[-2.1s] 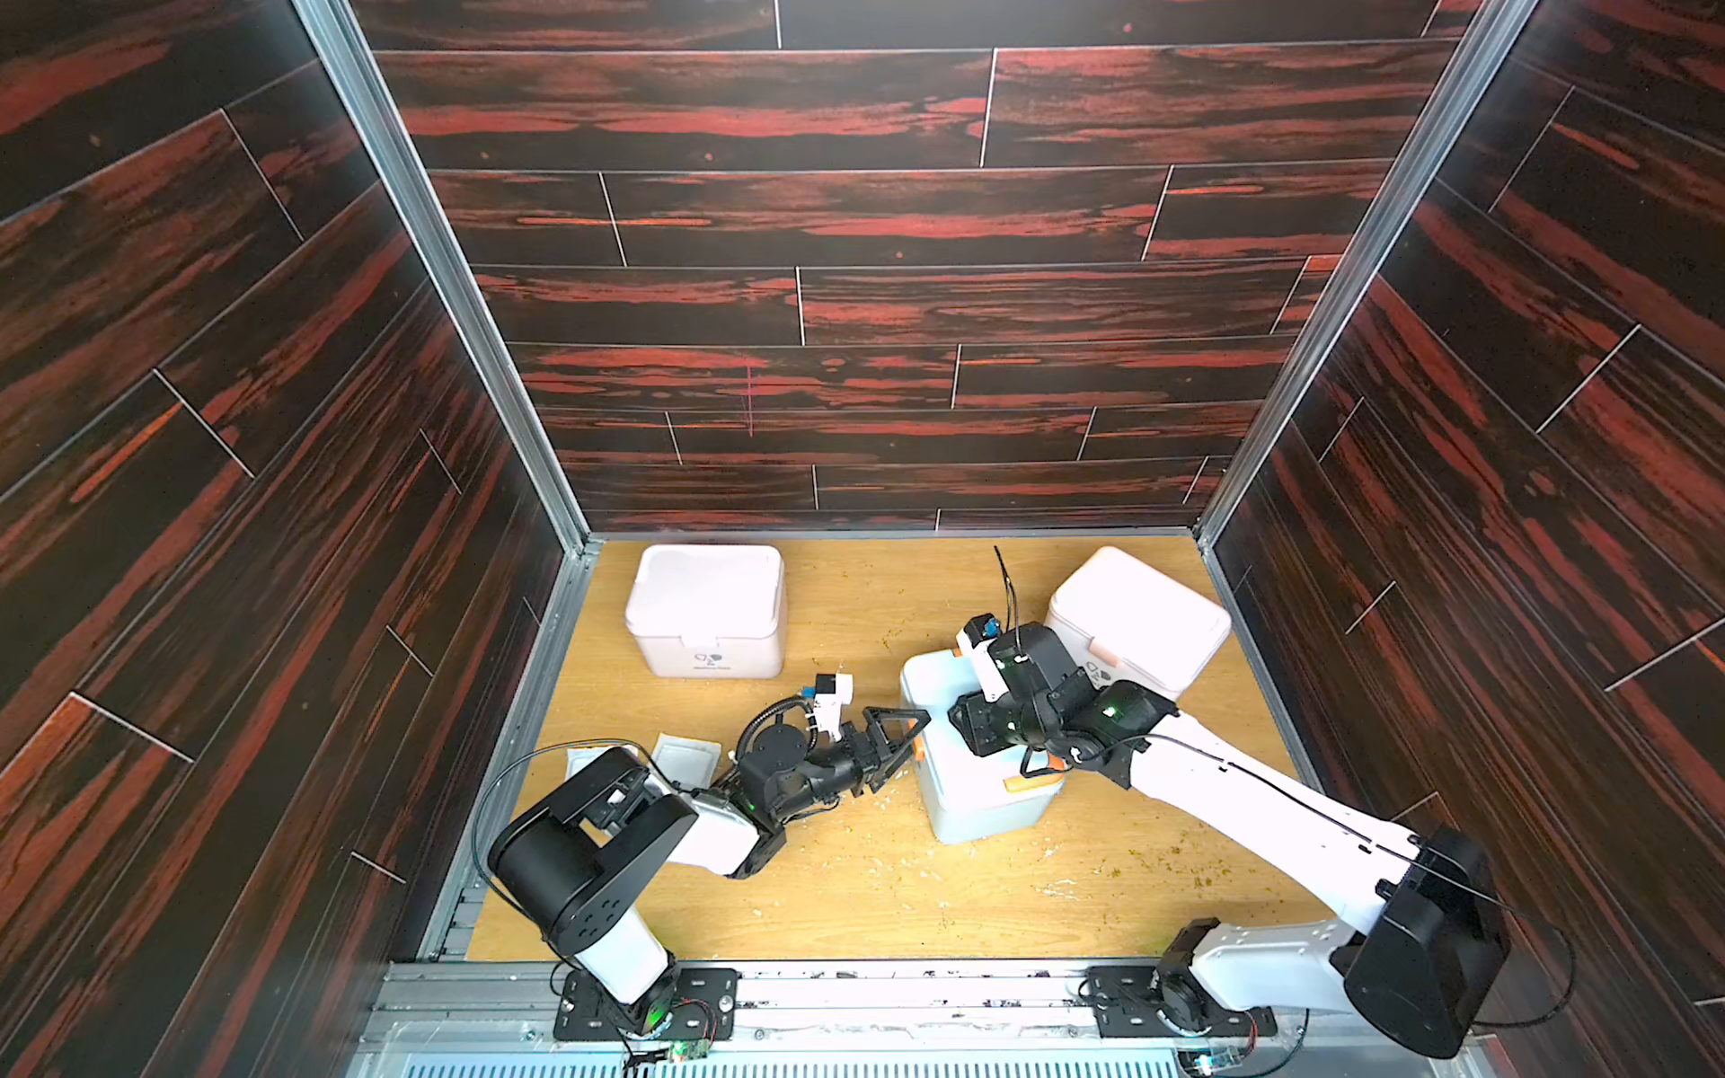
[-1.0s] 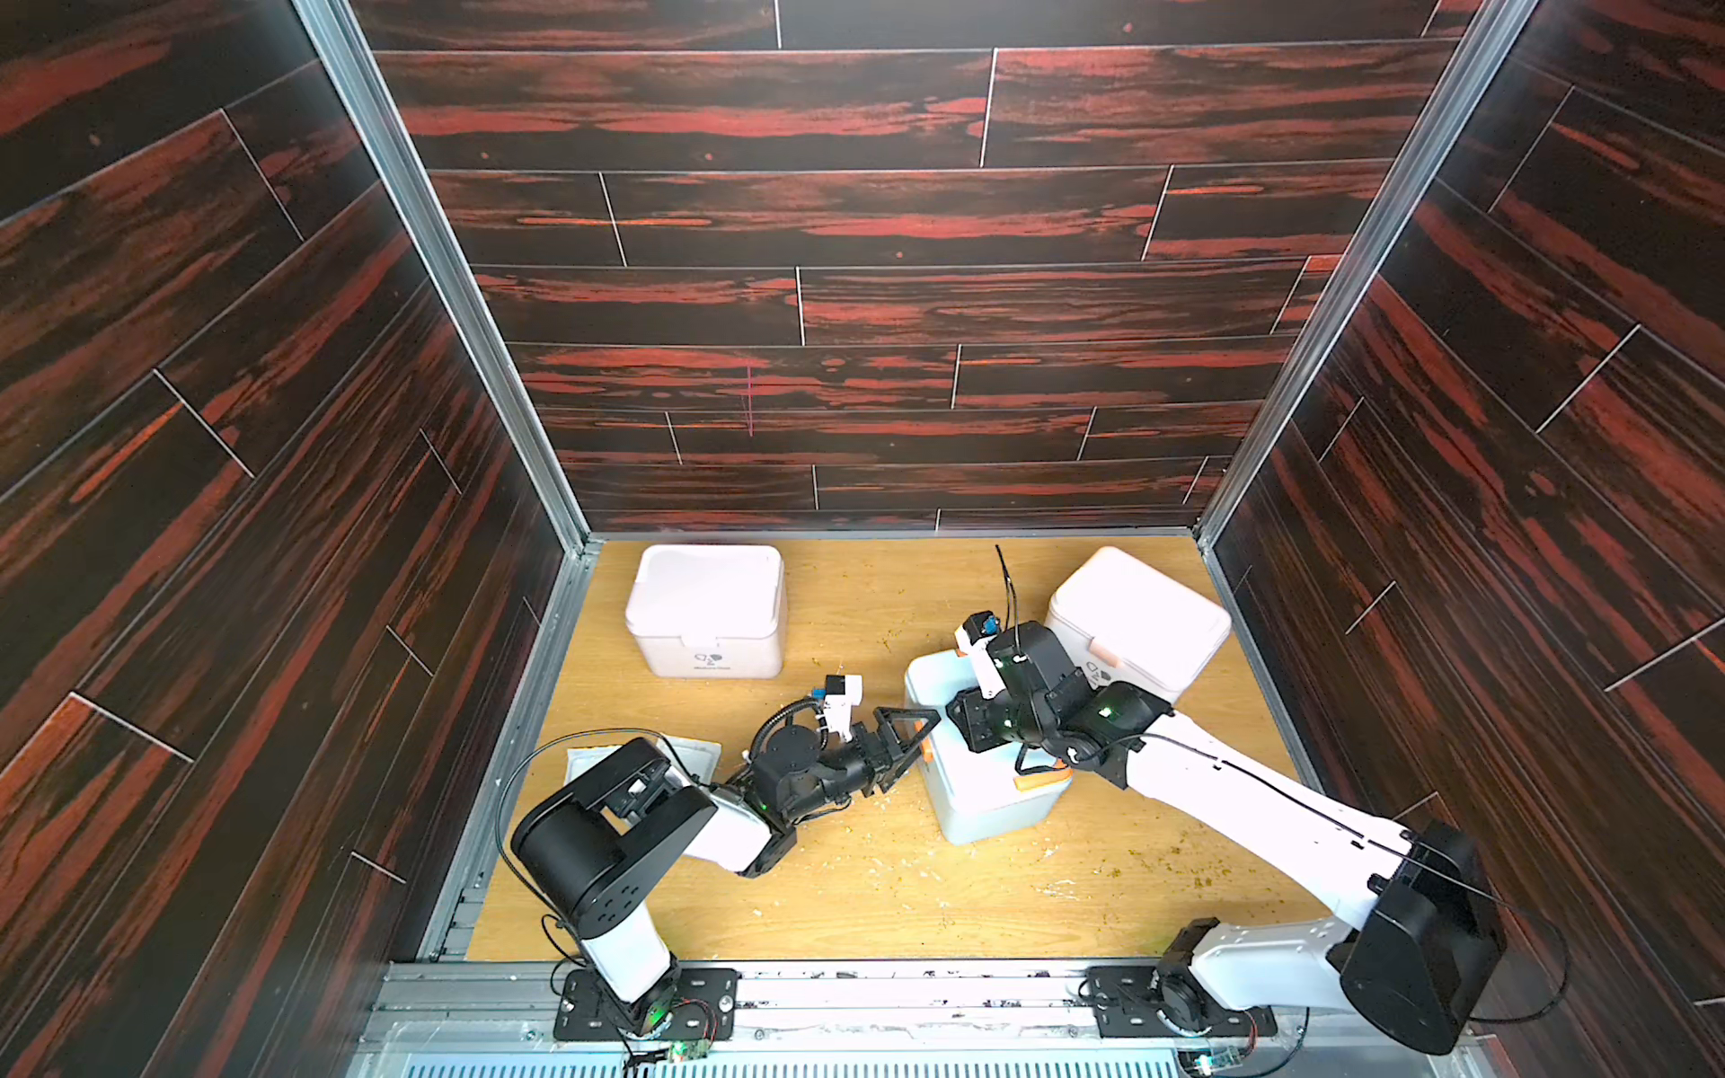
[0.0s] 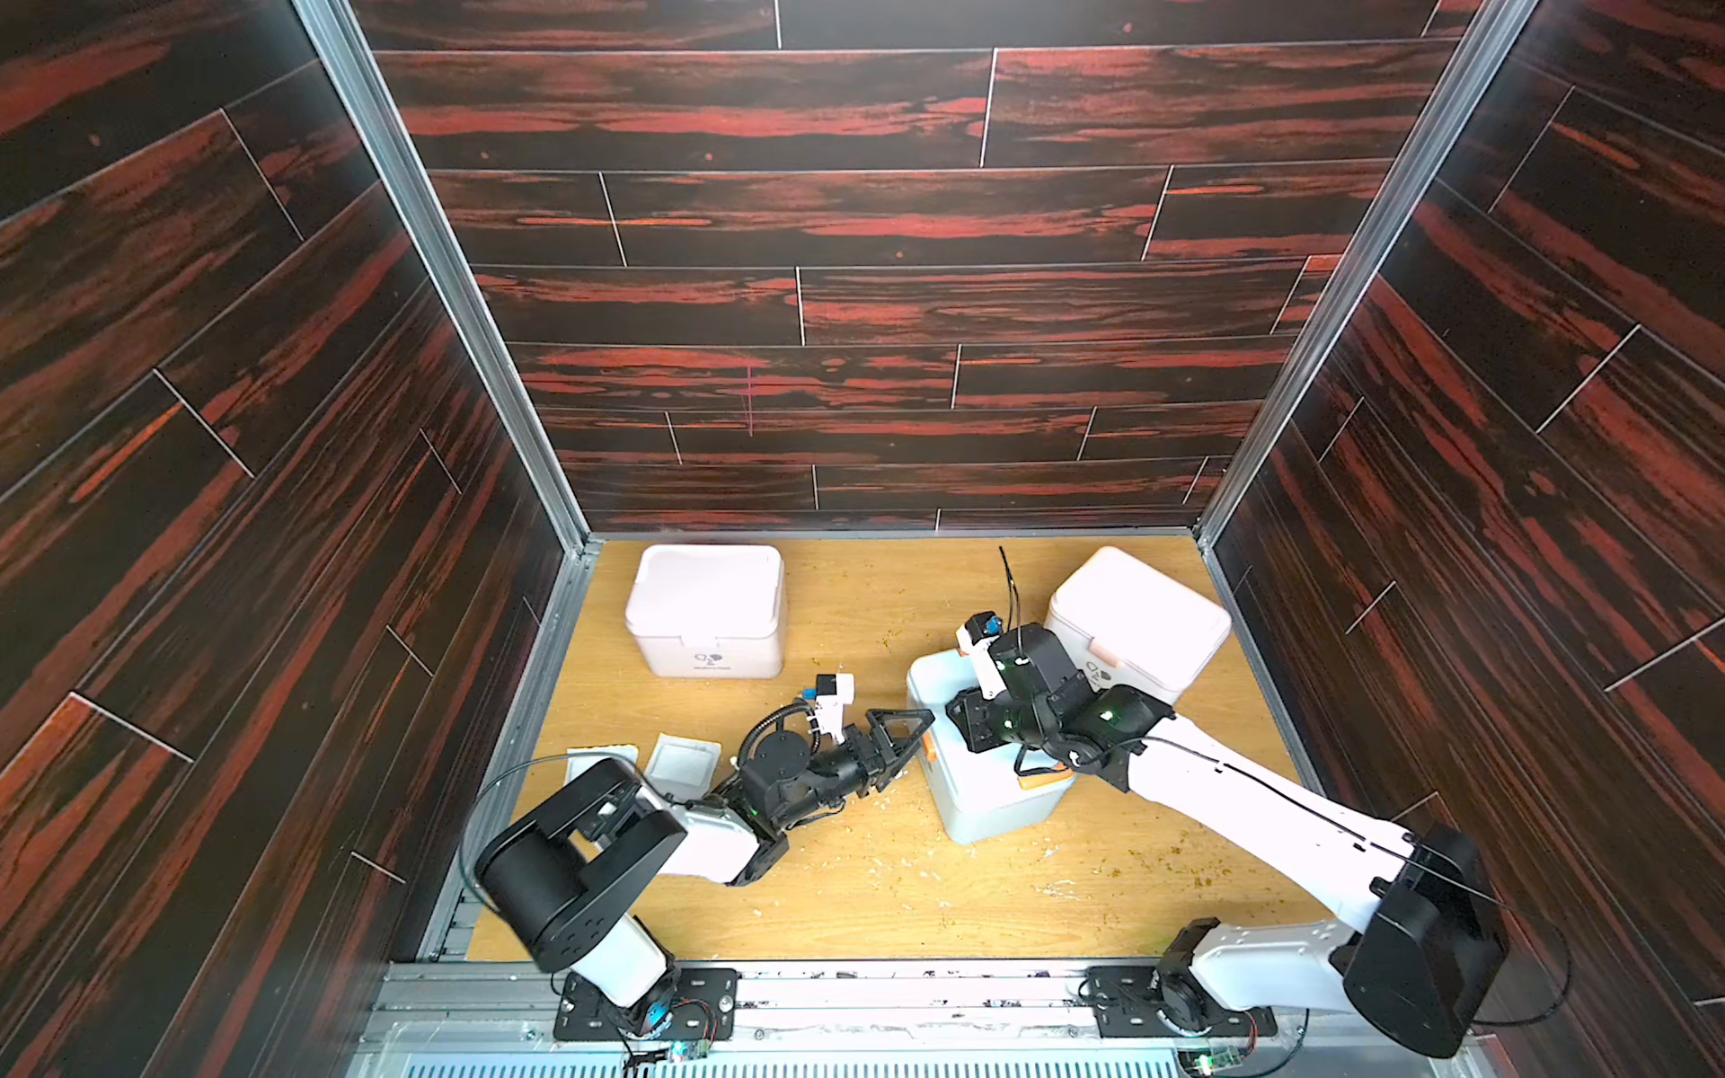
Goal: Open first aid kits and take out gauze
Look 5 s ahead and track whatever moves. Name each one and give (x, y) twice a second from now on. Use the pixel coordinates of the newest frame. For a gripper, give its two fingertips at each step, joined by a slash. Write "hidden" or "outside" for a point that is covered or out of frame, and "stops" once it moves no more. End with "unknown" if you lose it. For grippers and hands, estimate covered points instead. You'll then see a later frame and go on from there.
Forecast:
robot's right gripper: (948, 713)/(967, 708) (965, 727)/(981, 723) (953, 716)/(969, 713) (956, 720)/(973, 717) (952, 728)/(966, 725) (948, 725)/(962, 723) (977, 738)/(1003, 734) (965, 733)/(985, 730) (960, 731)/(978, 729) (952, 725)/(969, 723) (950, 723)/(966, 721)

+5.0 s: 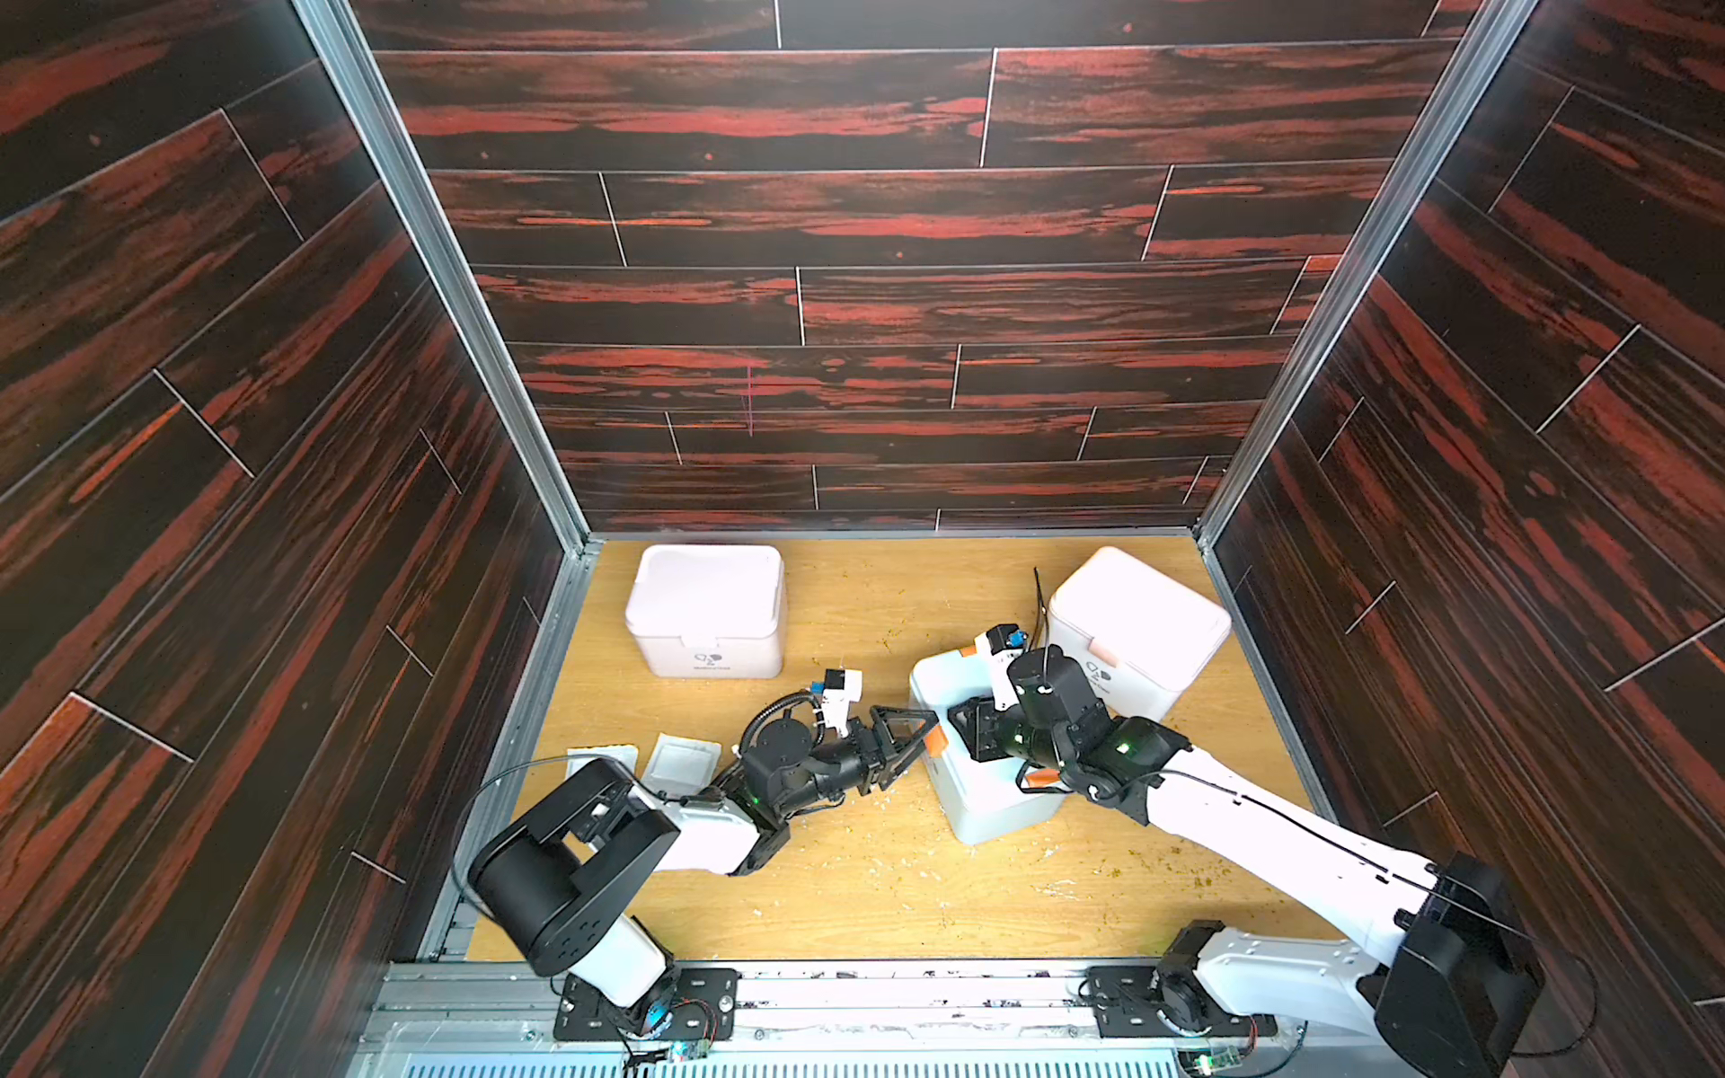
pale blue and orange first aid kit: (992, 741) (992, 741) (992, 741) (992, 741) (990, 741) (971, 742) (924, 744) (921, 743) (911, 742) stops
robot's left gripper: (927, 742)/(937, 719) (907, 741)/(920, 715) (907, 731)/(952, 711) (889, 752)/(940, 739) (869, 766)/(920, 751) (832, 738)/(890, 718) (831, 733)/(887, 712) stops
robot's right gripper: (950, 723)/(966, 721) (956, 728)/(982, 725) (997, 738)/(1060, 735) (1012, 734)/(1081, 741) (1008, 732)/(1074, 741) (1003, 724)/(1059, 734) (959, 751)/(986, 757) (967, 714)/(993, 719) (945, 692)/(966, 698) (944, 712)/(962, 717) (944, 717)/(961, 722)

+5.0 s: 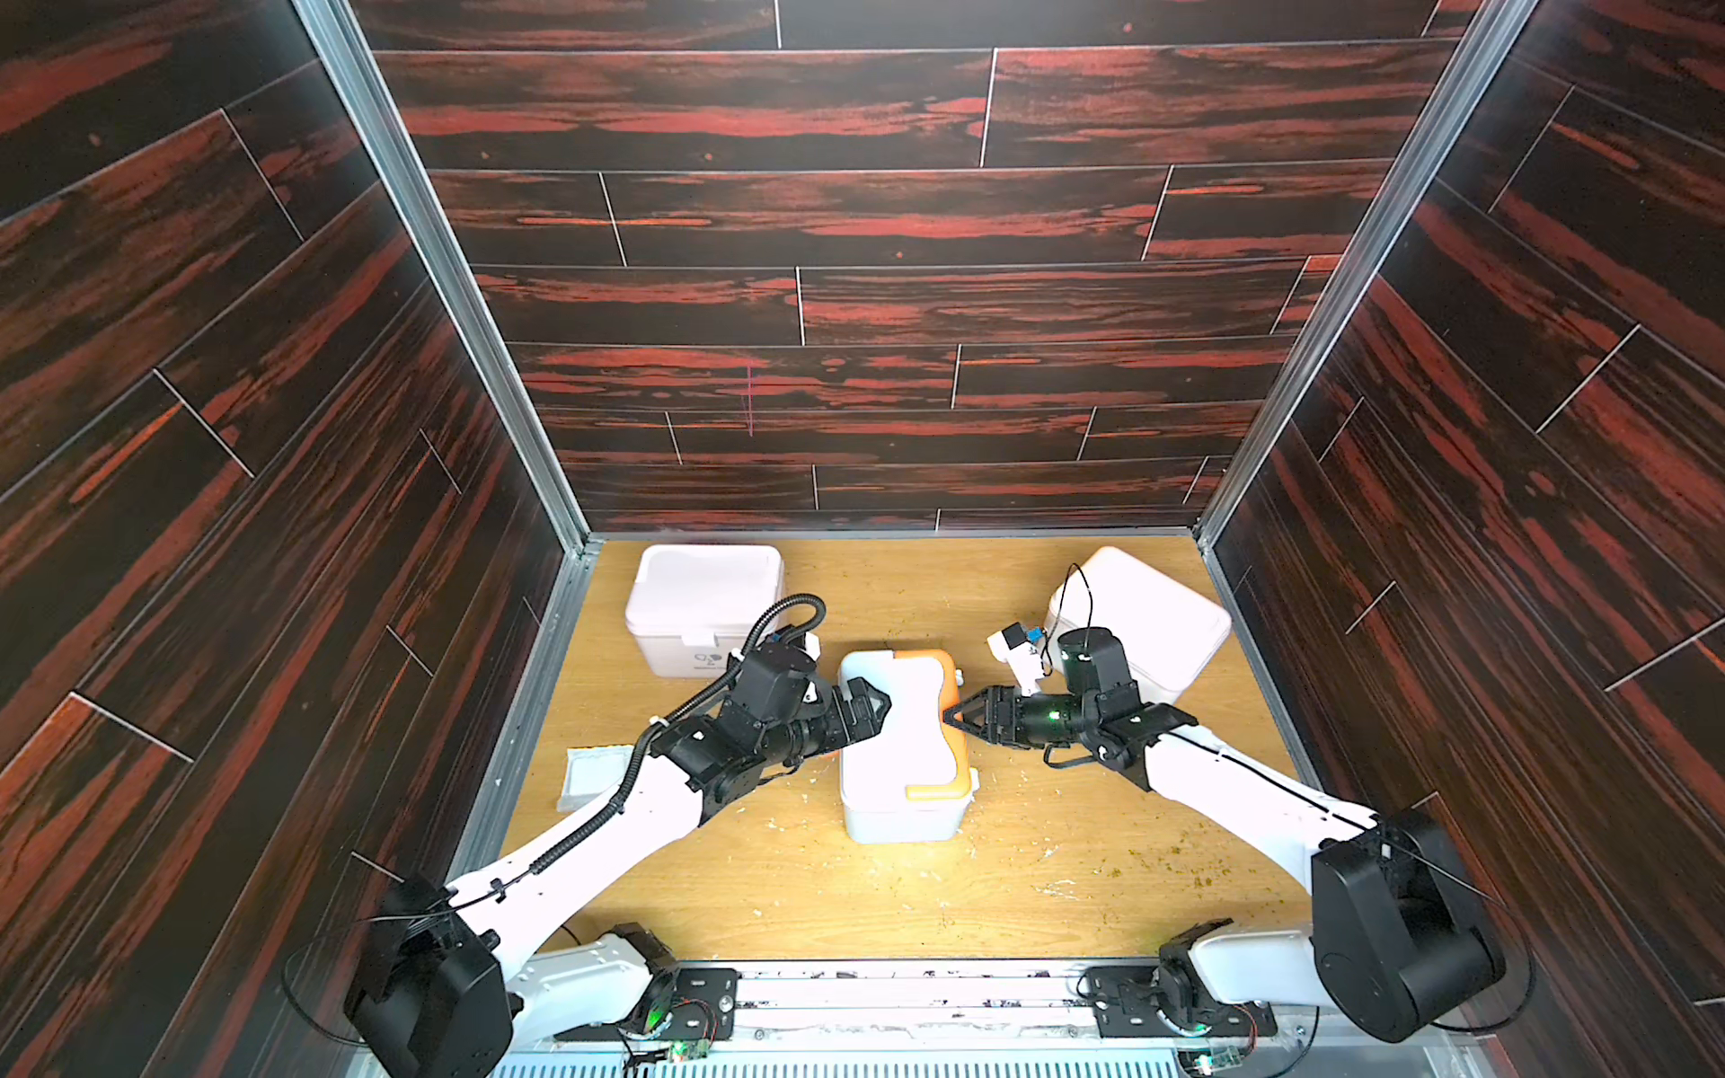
pale blue and orange first aid kit: (906, 744) (904, 744) (900, 742) (907, 739) (927, 736) (947, 736) (960, 747) stops
robot's left gripper: (833, 722)/(889, 702) (835, 724)/(891, 703) (835, 720)/(882, 690) (866, 706)/(904, 675) (951, 668)/(999, 646) (1020, 686)/(1079, 675) (984, 681)/(1047, 677) (879, 695)/(941, 691) (875, 698)/(913, 694) stops
robot's right gripper: (943, 717)/(961, 722) (941, 719)/(959, 724) (933, 719)/(952, 724) (934, 707)/(971, 714) (1006, 675)/(1062, 692) (1086, 683)/(1152, 716) (1102, 685)/(1171, 715) (1037, 703)/(1082, 705) (993, 737)/(1027, 737) stops

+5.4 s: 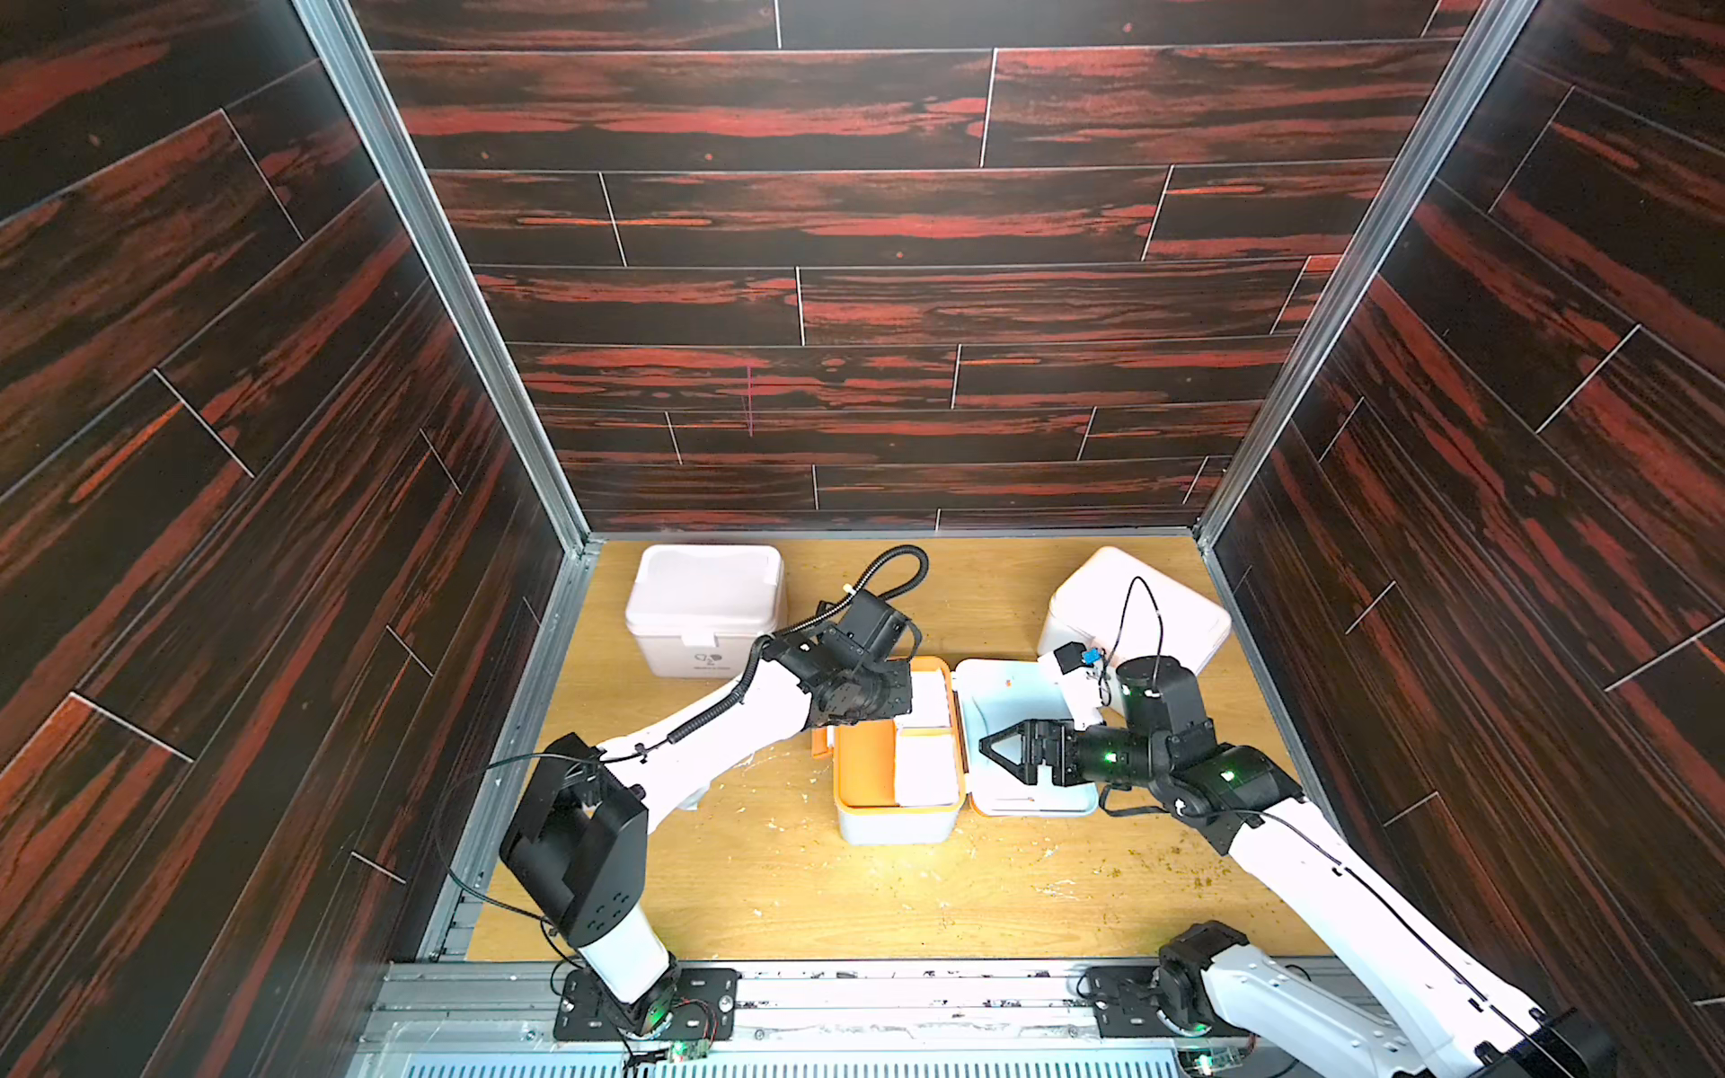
white gauze packet: (922, 701) (850, 693) (792, 687) hidden hidden hidden hidden hidden hidden (582, 860) (582, 860)
robot's left gripper: (895, 696)/(896, 696) (857, 667)/(859, 666) (734, 713)/(735, 712) (593, 797)/(594, 796) (553, 849)/(554, 847) (562, 891)/(563, 889) (565, 879)/(565, 878) (546, 900)/(562, 843) (595, 828)/(628, 753) (723, 737)/(773, 690) (855, 725)/(925, 716)
robot's right gripper: (981, 746)/(1023, 743) (971, 750)/(1012, 740) (936, 752)/(976, 731) (906, 747)/(947, 724) (883, 754)/(928, 728) (880, 758)/(927, 732) (879, 759)/(926, 734) (879, 758)/(927, 733) (901, 734)/(955, 710) (989, 699)/(1048, 697) (1007, 724)/(1056, 727)

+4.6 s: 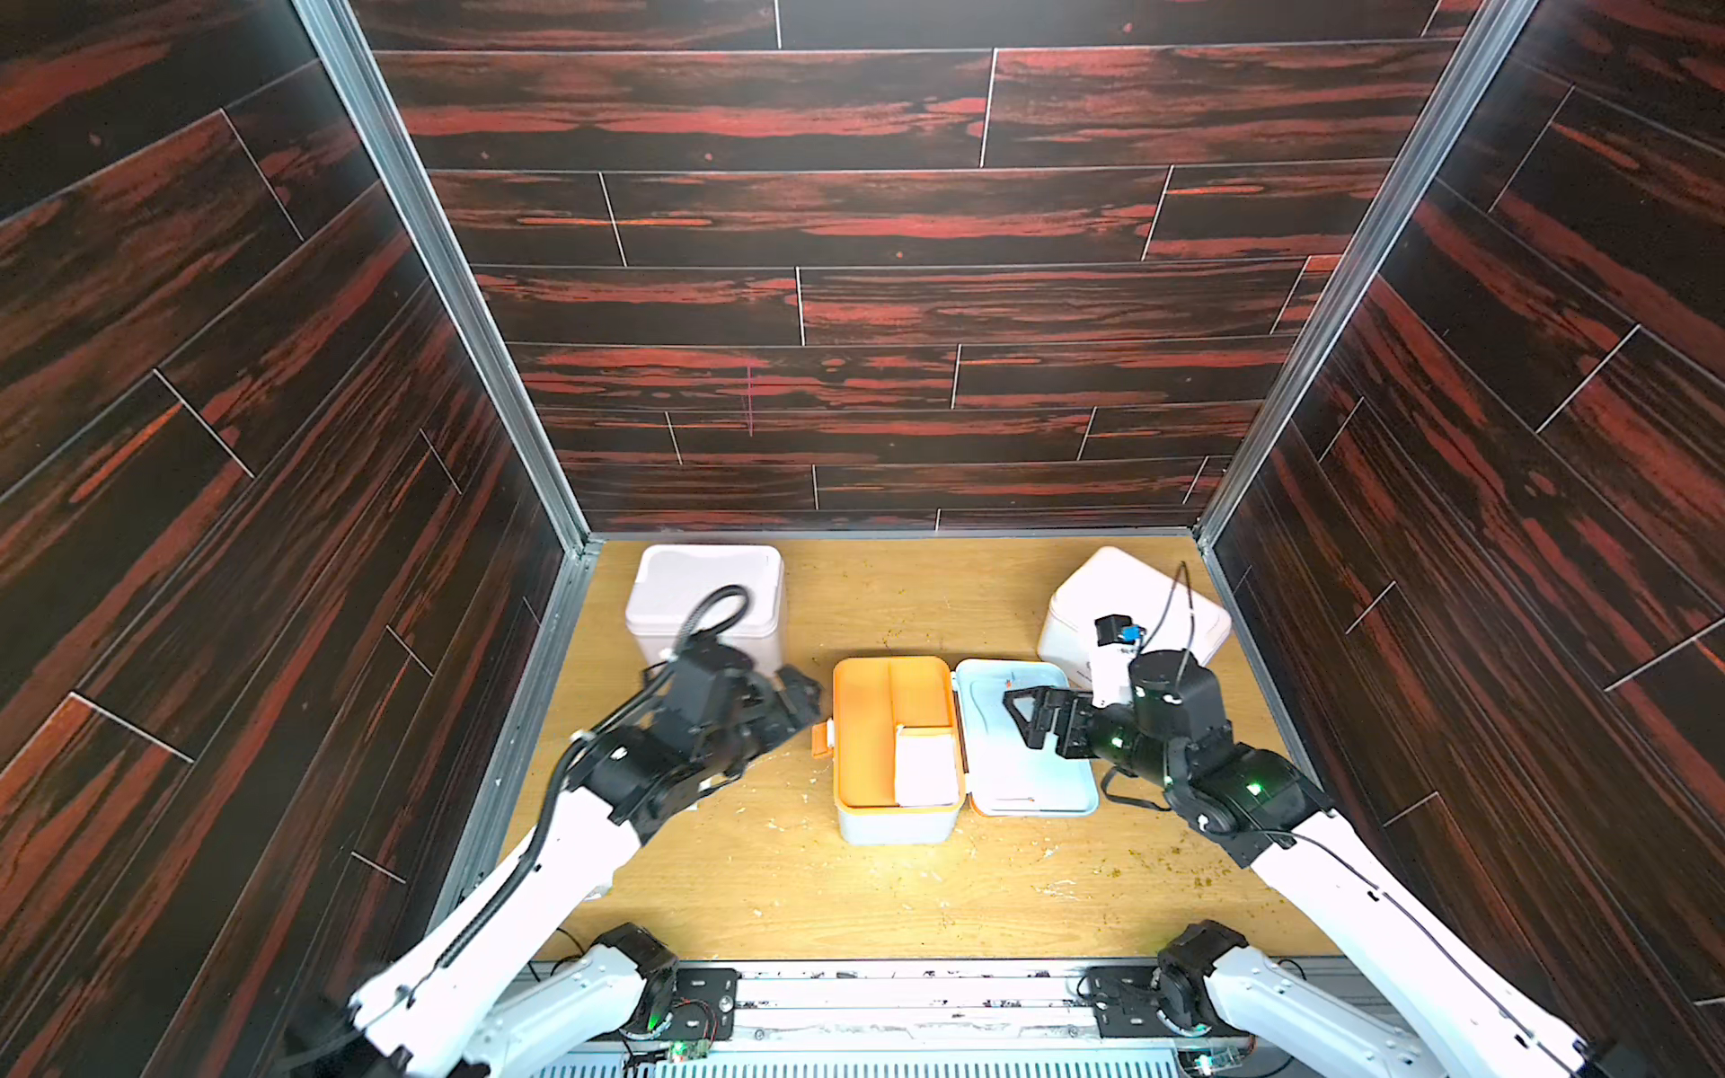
white gauze packet: (924, 771) (924, 771) (924, 771) (923, 770) (903, 759) (832, 730) (748, 771) (663, 811) (654, 819) (661, 841) hidden
robot's left gripper: (764, 727)/(820, 689) (858, 730)/(924, 725) (888, 756)/(910, 756) (895, 757)/(899, 757) (886, 740)/(888, 740) (791, 718)/(793, 717) (673, 772)/(674, 771) (629, 841)/(629, 840) (637, 848)/(638, 846) (629, 847)/(630, 846) (643, 870)/(643, 868)
robot's right gripper: (1005, 698)/(1064, 700) (1003, 730)/(1048, 732) (982, 749)/(1017, 749) (975, 752)/(1016, 751) (971, 754)/(1011, 750) (929, 775)/(965, 749) (904, 779)/(944, 749) stops

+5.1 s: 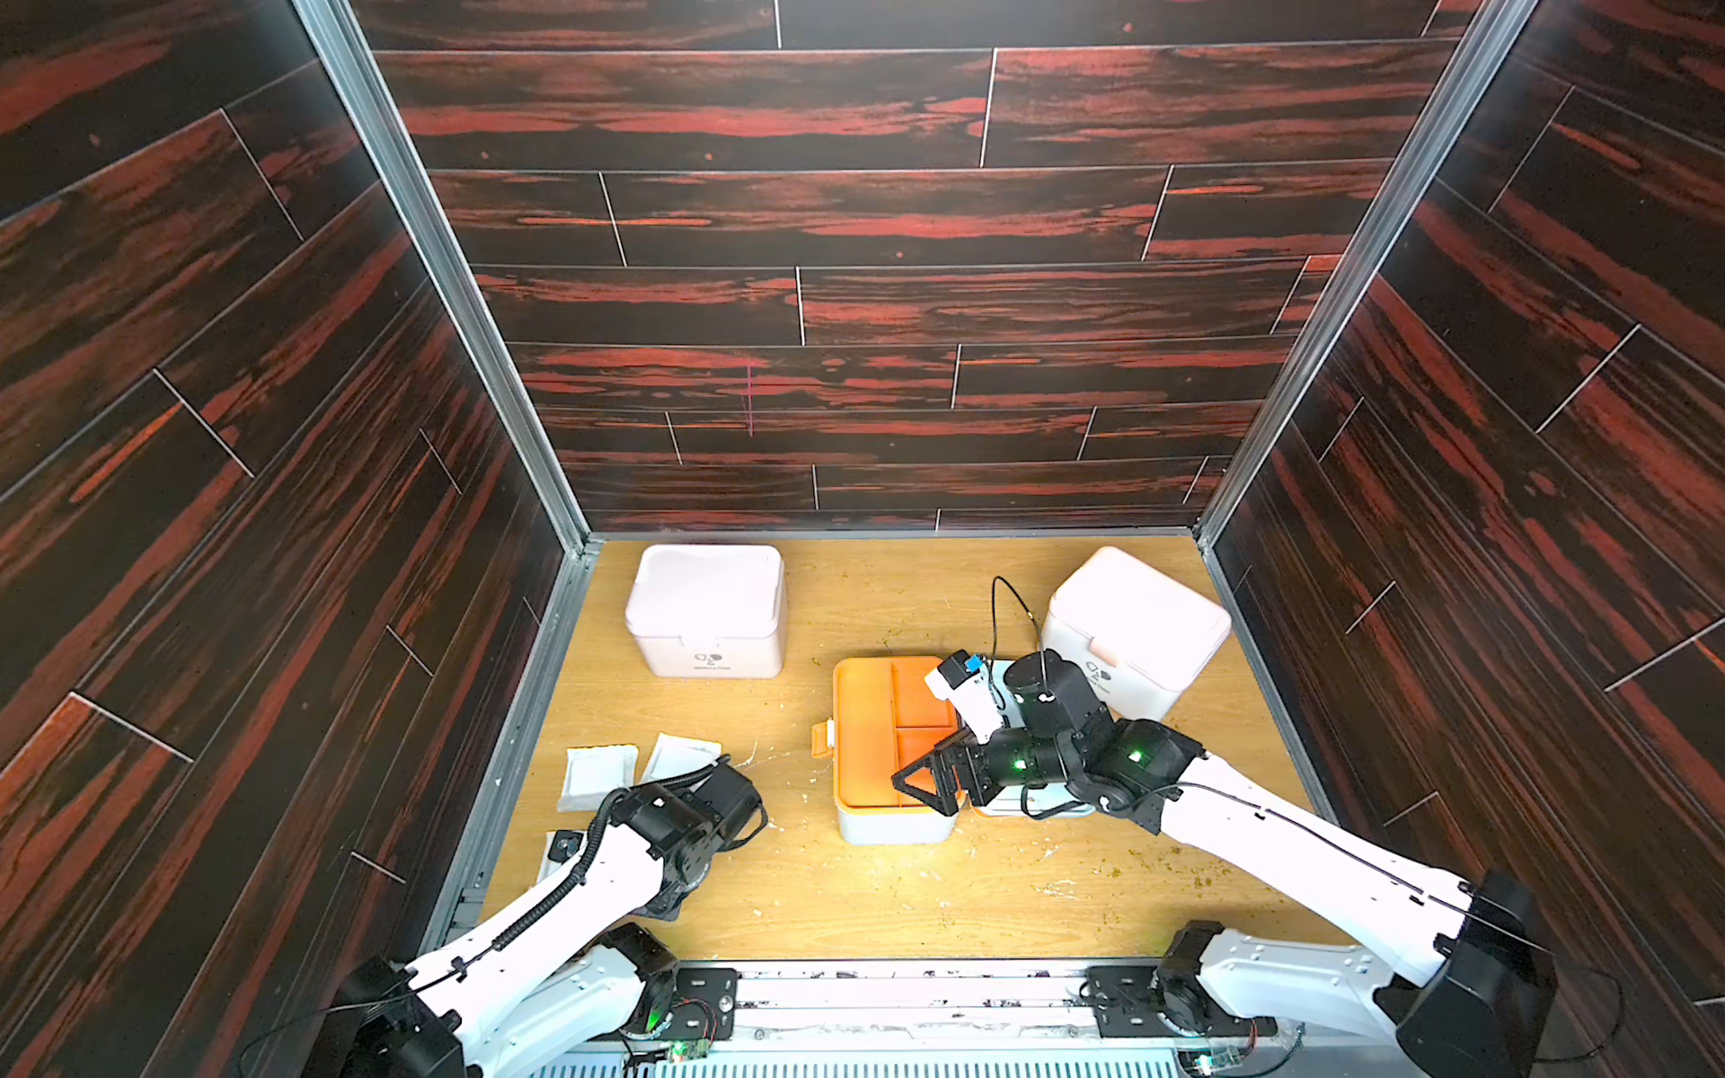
robot's left gripper: (644, 874)/(644, 873) (642, 877)/(642, 875) (639, 876)/(641, 864) (630, 889)/(638, 812) (628, 795)/(662, 719) (743, 702)/(798, 665) (787, 721)/(841, 705) (789, 734)/(838, 719) stops
robot's right gripper: (894, 782)/(935, 752) (894, 782)/(935, 752) (897, 785)/(939, 755) (901, 779)/(943, 749) (937, 745)/(986, 716) (941, 727)/(998, 711) (906, 706)/(944, 698) (887, 701)/(914, 698) (875, 709)/(894, 706) stops

